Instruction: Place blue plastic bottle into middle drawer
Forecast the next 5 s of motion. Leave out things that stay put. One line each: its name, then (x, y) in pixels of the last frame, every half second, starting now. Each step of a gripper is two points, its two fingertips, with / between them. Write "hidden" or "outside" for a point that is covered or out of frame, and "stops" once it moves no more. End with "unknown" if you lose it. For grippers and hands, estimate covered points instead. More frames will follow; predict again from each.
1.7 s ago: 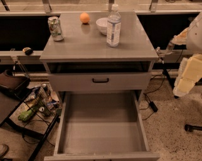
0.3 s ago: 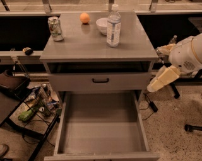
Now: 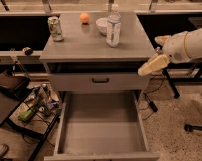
clear plastic bottle with blue label: (114, 28) (114, 28) (114, 28) (114, 28) (114, 28) (114, 28) (111, 27) (109, 25) (112, 24) (115, 22) (115, 27)
robot gripper: (139, 73)/(155, 39) (136, 63)/(156, 33) (127, 54)/(148, 27) (117, 46)/(138, 24) (110, 44)/(131, 24) (105, 40)/(121, 25) (103, 35)/(114, 25) (102, 32)/(113, 24) (105, 31)/(116, 22) (107, 30)/(119, 19) (106, 36)/(120, 24)

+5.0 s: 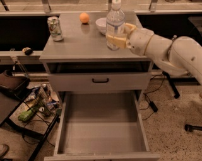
clear plastic bottle with blue label: (115, 27) (115, 58) (108, 79) (97, 95) (86, 111) (84, 113) (83, 115) (81, 118) (81, 119) stops
robot gripper: (106, 36)/(120, 24) (106, 67)/(120, 55) (99, 88)/(113, 76) (90, 103)/(101, 91) (80, 118)/(90, 107) (78, 119)/(87, 107) (78, 122)/(85, 109) (77, 126)/(83, 113) (77, 126)/(83, 114) (76, 127)/(82, 114) (76, 130)/(82, 114)

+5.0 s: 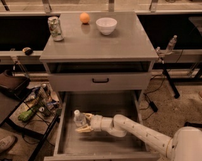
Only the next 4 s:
robot gripper: (76, 130)/(82, 114) (76, 135)/(84, 110) (74, 139)/(82, 109) (69, 142)/(80, 110) (65, 146)/(77, 111) (67, 140)/(80, 106) (73, 121)/(84, 86) (76, 100)/(84, 62) (76, 79)/(81, 38)

